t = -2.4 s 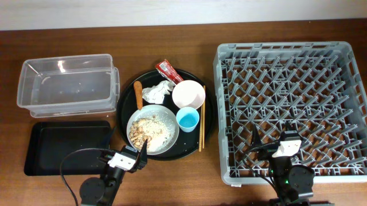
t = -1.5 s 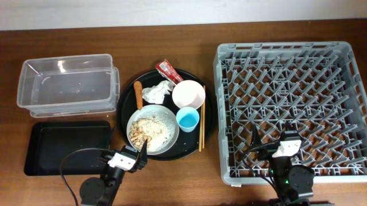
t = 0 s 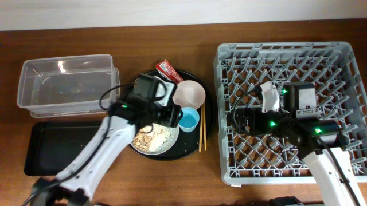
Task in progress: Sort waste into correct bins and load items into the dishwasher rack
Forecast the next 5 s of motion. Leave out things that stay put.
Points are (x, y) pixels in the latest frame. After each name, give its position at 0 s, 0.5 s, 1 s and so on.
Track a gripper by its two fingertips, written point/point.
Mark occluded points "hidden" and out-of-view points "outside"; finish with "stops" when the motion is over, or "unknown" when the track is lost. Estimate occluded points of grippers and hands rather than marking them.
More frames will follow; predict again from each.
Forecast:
blue cup: (188, 119) (184, 118) (174, 107) (166, 103) (193, 114) (244, 122) (271, 130) hidden hidden hidden (273, 132)
pale pink bowl: (189, 95) (189, 95) (189, 95) (189, 95) (189, 95) (189, 95) (189, 95) (189, 95) (189, 95) (253, 88) (317, 80)
robot's left gripper: (165, 110)/(182, 115) (171, 113)/(171, 113) (166, 103)/(166, 103) (153, 96)/(153, 96) (173, 106)/(173, 106) (169, 99)/(176, 107) (166, 98)/(176, 105) (98, 98)/(128, 93) (84, 99)/(117, 93) stops
robot's right gripper: (228, 117)/(252, 116) (228, 122)/(252, 121) (191, 120)/(199, 104) (191, 126)/(197, 108) (182, 127)/(184, 109) (240, 113)/(250, 110) (269, 130)/(290, 141) (201, 101)/(217, 99) (201, 99)/(205, 99) (262, 83)/(262, 83) (321, 85)/(321, 85)

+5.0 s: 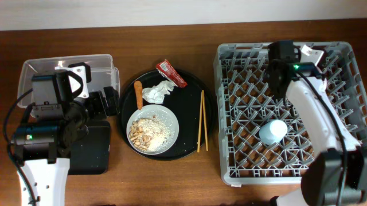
pale pink bowl: (317, 80) (283, 82) (263, 93) stops
wooden chopstick: (205, 120) (205, 120) (205, 120) (203, 120) (200, 121) (199, 121) (219, 110) (232, 104) (232, 107) (232, 109) (232, 110)
wooden chopstick: (200, 121) (200, 121) (200, 121) (195, 121) (188, 121) (189, 120) (189, 120) (198, 119) (213, 117) (228, 114) (231, 114)
robot's right gripper: (321, 85)/(321, 85) (284, 81)/(285, 81) (194, 98)/(205, 94) (194, 125)/(200, 124) (197, 126)/(197, 126) (198, 123)/(205, 122) (208, 106)/(208, 106) (208, 100)/(224, 98) (192, 122)/(193, 122) (231, 90)/(231, 90) (222, 93)/(244, 90)

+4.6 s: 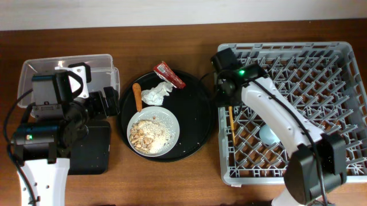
crumpled white napkin: (156, 94) (156, 94) (156, 94) (156, 94) (156, 94) (156, 94) (156, 94) (109, 86) (100, 87) stops
red wrapper: (169, 76) (169, 76) (169, 76) (169, 76) (169, 76) (169, 76) (169, 76) (169, 76) (169, 76) (170, 76) (162, 83)
robot's left gripper: (84, 100)/(117, 94) (84, 100)/(117, 94) (84, 100)/(117, 94) (84, 99)/(117, 94) (84, 100)/(117, 94) (157, 75)/(178, 76) (158, 97)/(161, 97) (103, 66)/(103, 66) (146, 68)/(160, 67) (165, 82)/(177, 79) (166, 84)/(166, 84)
robot's right gripper: (228, 99)/(230, 99) (218, 97)/(243, 93) (252, 119)/(288, 101) (253, 127)/(284, 120) (249, 128)/(278, 121) stops

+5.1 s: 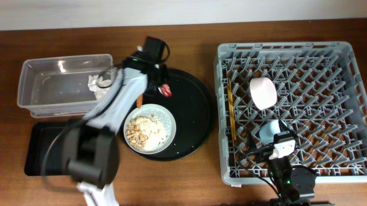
red wrapper: (161, 84) (97, 84) (91, 86) (91, 86) (91, 86) (91, 86) (91, 86) (91, 86) hidden (91, 86) (91, 86)
orange carrot: (139, 93) (139, 93) (139, 93) (129, 100) (86, 140) (95, 151) (100, 149) stops
grey plate: (150, 129) (150, 129) (150, 129) (150, 129) (150, 129) (150, 129) (150, 129) (145, 121) (103, 132) (93, 140) (83, 137)
rice and food scraps: (146, 133) (146, 133) (146, 133) (146, 133) (146, 133) (146, 133) (146, 133) (142, 123) (103, 137) (84, 153) (80, 155)
robot's left gripper: (157, 78)/(157, 78) (80, 85)/(98, 73) (134, 88)/(148, 88) (133, 88)/(137, 88) (80, 144)/(83, 141) (125, 102)/(137, 97) (173, 126)/(179, 128) (171, 121)/(171, 121) (130, 119)/(130, 119) (112, 123)/(112, 123) (92, 128)/(92, 128)

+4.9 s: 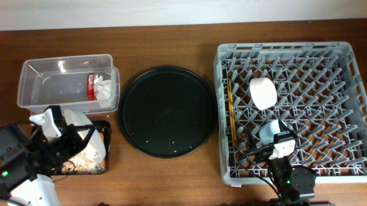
grey plate: (85, 136) (75, 140) (73, 140) (86, 125) (186, 54) (234, 88) (238, 105) stops
robot's left gripper: (94, 127)/(94, 127) (81, 134)/(81, 134) (81, 133)/(81, 133) (87, 125)/(87, 125) (189, 74)/(189, 74) (231, 84)/(237, 87) (141, 99)/(170, 106) (97, 104)/(133, 116) (109, 128)/(140, 136) stops

